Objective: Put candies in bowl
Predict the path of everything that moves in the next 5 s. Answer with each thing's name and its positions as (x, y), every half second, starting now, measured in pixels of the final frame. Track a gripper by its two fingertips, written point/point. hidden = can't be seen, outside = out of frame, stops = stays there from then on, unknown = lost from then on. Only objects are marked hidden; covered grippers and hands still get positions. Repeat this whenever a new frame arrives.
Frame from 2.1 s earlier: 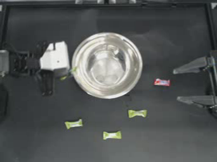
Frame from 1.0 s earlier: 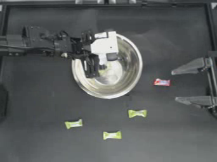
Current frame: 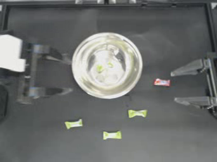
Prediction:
red wrapped candy: (162, 83) (162, 83) (162, 83) (162, 83) (162, 83) (162, 83) (162, 83) (159, 75) (145, 62) (121, 56) (113, 65)
left gripper: (73, 90)/(72, 63) (51, 94)/(51, 68) (46, 97)/(48, 72) stops
right gripper: (174, 99)/(171, 74) (173, 90)/(172, 66) (166, 75)/(168, 54) (160, 85)/(162, 65) (160, 87)/(162, 69) (159, 88)/(161, 73) (160, 86)/(161, 77) (158, 77)/(159, 73) (144, 63)/(145, 60) (121, 58)/(121, 55) (110, 65)/(111, 58)

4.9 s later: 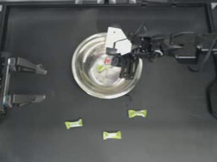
red wrapped candy: (112, 62) (116, 74) stops
left gripper: (45, 97)/(47, 72) (45, 97)/(47, 73) (43, 98)/(45, 73) (41, 98)/(43, 73) (39, 98)/(41, 73) (55, 107)/(55, 85) (64, 120)/(65, 100) (73, 131)/(73, 113) (75, 132)/(75, 116) (75, 126)/(75, 122) (75, 126)/(75, 122)
right gripper: (111, 64)/(112, 60) (108, 70)/(111, 52) (132, 77)/(133, 55) (156, 83)/(155, 59) (177, 88)/(175, 62) (177, 88)/(175, 62) (176, 88)/(174, 63) (175, 89)/(173, 64) stops

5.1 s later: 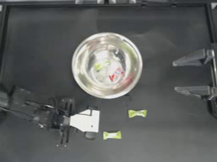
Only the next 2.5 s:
green wrapped candy: (102, 65) (102, 65) (102, 65) (102, 65) (100, 62) (100, 62)
green wrapped candy: hidden (86, 87) (93, 66) (102, 59) (109, 78) (109, 78)
left gripper: (75, 125)/(76, 122) (85, 96)/(85, 93) (95, 67)/(94, 64) (104, 59)/(102, 53) (108, 64)/(102, 45) (101, 67)/(97, 43)

